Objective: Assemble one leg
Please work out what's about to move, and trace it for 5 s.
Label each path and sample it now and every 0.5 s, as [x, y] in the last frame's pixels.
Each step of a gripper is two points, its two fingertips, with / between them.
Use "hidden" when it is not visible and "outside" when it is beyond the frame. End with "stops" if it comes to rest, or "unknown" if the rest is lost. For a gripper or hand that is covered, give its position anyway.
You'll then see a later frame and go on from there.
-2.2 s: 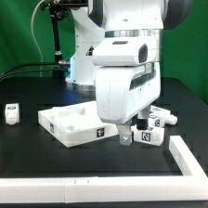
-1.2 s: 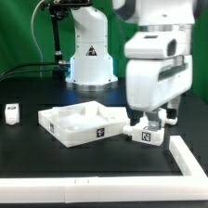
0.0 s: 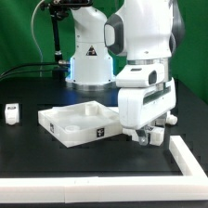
white table leg: [145, 134] [143, 135] [141, 120] [138, 99] [136, 99] [129, 94] [128, 105] [129, 110] [129, 112] stops
gripper: [148, 141]/[160, 132] [148, 145]/[159, 136] [149, 132]/[154, 128] [145, 105]/[151, 103] [145, 104]/[152, 102] [134, 98]/[141, 96] [133, 113]/[140, 110] [131, 115]/[139, 113] [131, 119]/[138, 116] [128, 120]/[140, 115] [124, 115]/[141, 108]

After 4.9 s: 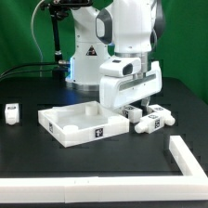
white square tabletop: [83, 123] [83, 123] [83, 123] [83, 123] [83, 123] [83, 123] [83, 123] [83, 123] [83, 123] [81, 124] [78, 124]
gripper: [126, 120]/[142, 113] [116, 89]/[135, 84] [113, 91]/[132, 86] [63, 104]/[84, 96] [59, 106]/[81, 98] [31, 123]/[55, 113] [31, 128]/[55, 118] [29, 131]/[58, 123] [33, 134]/[61, 127] [37, 134]/[55, 129] [45, 132]/[47, 132]

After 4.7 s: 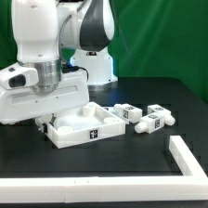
white square tabletop: [79, 124] [77, 124] [86, 126] [96, 130] [107, 141] [118, 152] [128, 159] [136, 161] [138, 161] stops
gripper: [44, 132]/[49, 131] [43, 131]/[45, 131] [49, 129]/[51, 129] [54, 131]/[57, 131] [54, 147]/[56, 147] [75, 155]/[77, 155] [78, 158]/[80, 158] [91, 165]/[94, 164] [85, 165]/[100, 164] [85, 134]/[119, 131] [95, 126]/[129, 124]

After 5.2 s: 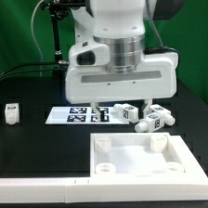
gripper: [105, 121]/[139, 118] [125, 107]/[155, 105] [132, 102]/[159, 100] [129, 98]/[154, 95] [125, 100]/[148, 97] [121, 101]/[144, 99] [122, 103]/[144, 102] [116, 104]/[139, 104] [116, 106]/[139, 105] [118, 106]/[141, 105] [118, 110]/[141, 109]

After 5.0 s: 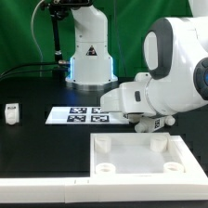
white table leg: [129, 112] [127, 112] [126, 112] [121, 99] [126, 93] [128, 92] [129, 91] [131, 97] [143, 107] [161, 122] [168, 133]
gripper: [118, 110]/[141, 109] [122, 110]/[137, 109] [125, 109]/[134, 109] [115, 91]/[126, 91] [120, 88]/[132, 87] [117, 82]/[131, 81] [119, 82]/[135, 80] [120, 84]/[136, 83] [143, 101]/[160, 100] [149, 107]/[167, 105] [158, 121]/[174, 119]

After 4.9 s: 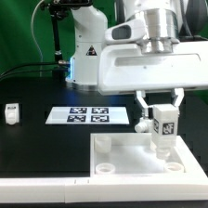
white table leg: [164, 131] [180, 139] [174, 144] [171, 149] [170, 150] [170, 150] [170, 150] [171, 150] [172, 150] [172, 150] [175, 149]
white square tabletop: [138, 161] [138, 161] [137, 161] [133, 161] [131, 161] [131, 161] [131, 161] [134, 160] [136, 160] [137, 160] [138, 160]
gripper: [154, 118]/[170, 117] [169, 126]/[186, 125] [163, 130]/[179, 128] [159, 138]/[175, 137] [159, 138]/[175, 137] [150, 136]/[188, 133] [155, 139]/[196, 135] [161, 140]/[185, 138] [164, 139]/[182, 139] [172, 136]/[186, 142] [173, 134]/[192, 147]

